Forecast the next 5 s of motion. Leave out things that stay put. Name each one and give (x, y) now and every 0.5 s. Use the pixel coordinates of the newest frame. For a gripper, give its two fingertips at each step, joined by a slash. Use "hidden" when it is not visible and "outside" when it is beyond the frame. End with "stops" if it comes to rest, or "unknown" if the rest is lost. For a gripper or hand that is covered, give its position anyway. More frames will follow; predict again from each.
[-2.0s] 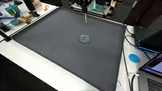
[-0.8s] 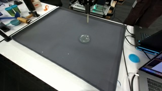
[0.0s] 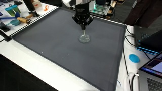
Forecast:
thin wooden stick: (84, 32) (83, 33) (83, 34) (83, 34) (83, 34) (83, 32) (82, 30) (82, 29) (84, 26) (86, 22) (89, 26)
gripper: (83, 29)/(84, 29) (81, 31)/(83, 31) (82, 32)/(83, 33) (82, 32)/(83, 33) (82, 32)/(83, 32) (81, 29)/(83, 30) (81, 25)/(83, 26) (81, 25)/(83, 25) (83, 22)/(85, 23) (87, 18)/(89, 18) (91, 21)/(93, 22)

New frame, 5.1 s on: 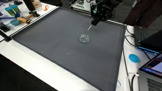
thin wooden stick: (90, 27) (89, 33) (87, 35) (86, 37) (84, 39) (83, 39) (83, 38) (81, 38) (80, 38) stops
gripper: (92, 23)/(93, 24) (91, 31)/(93, 31) (89, 35)/(90, 35) (87, 36)/(89, 37) (87, 37)/(88, 37) (86, 37)/(87, 38) (85, 37)/(86, 37) (83, 36)/(85, 37) (82, 35)/(83, 36) (79, 35)/(80, 35) (77, 35)/(79, 36)

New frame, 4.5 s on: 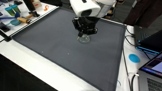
thin wooden stick: (78, 38) (79, 37) (79, 37) (80, 36) (80, 33) (81, 31) (83, 30) (83, 29) (83, 29) (84, 28) (86, 28)
gripper: (79, 34)/(80, 35) (77, 35)/(79, 36) (77, 33)/(79, 34) (77, 32)/(79, 32) (78, 30)/(79, 30) (79, 28)/(81, 27) (80, 26)/(82, 26) (80, 25)/(82, 25) (81, 25)/(82, 25) (82, 25)/(83, 24) (83, 25)/(84, 25)

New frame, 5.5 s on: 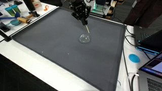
thin wooden stick: (87, 29) (87, 28) (87, 26) (88, 21) (89, 17) (90, 15) (90, 15) (89, 21) (85, 30) (83, 34) (83, 37)
gripper: (85, 25)/(86, 25) (85, 25)/(87, 25) (85, 22)/(87, 22) (86, 17)/(88, 17) (88, 12)/(90, 12) (89, 10)/(91, 10) (89, 10)/(91, 10) (88, 16)/(90, 16) (83, 26)/(85, 27) (82, 31)/(84, 32) (82, 34)/(84, 35)

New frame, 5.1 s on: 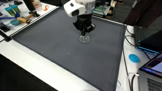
thin wooden stick: (84, 37) (84, 38) (84, 38) (84, 38) (84, 38) (84, 35) (86, 31) (88, 27) (92, 25) (93, 27) (93, 28)
gripper: (82, 34)/(84, 35) (82, 36)/(84, 36) (82, 36)/(84, 36) (82, 36)/(84, 37) (82, 36)/(84, 36) (82, 33)/(84, 34) (84, 27)/(85, 28) (88, 22)/(90, 23) (93, 22)/(94, 22) (93, 23)/(95, 24) (94, 24)/(95, 25)

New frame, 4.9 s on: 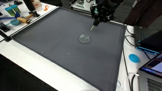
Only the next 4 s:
thin wooden stick: (93, 27) (93, 30) (93, 33) (93, 36) (93, 36) (92, 37) (91, 38) (90, 38) (90, 36)
gripper: (94, 24)/(95, 25) (95, 27)/(96, 28) (96, 31)/(97, 32) (95, 33)/(96, 34) (95, 34)/(96, 35) (94, 35)/(96, 36) (93, 36)/(95, 37) (92, 36)/(94, 37) (92, 34)/(93, 35)

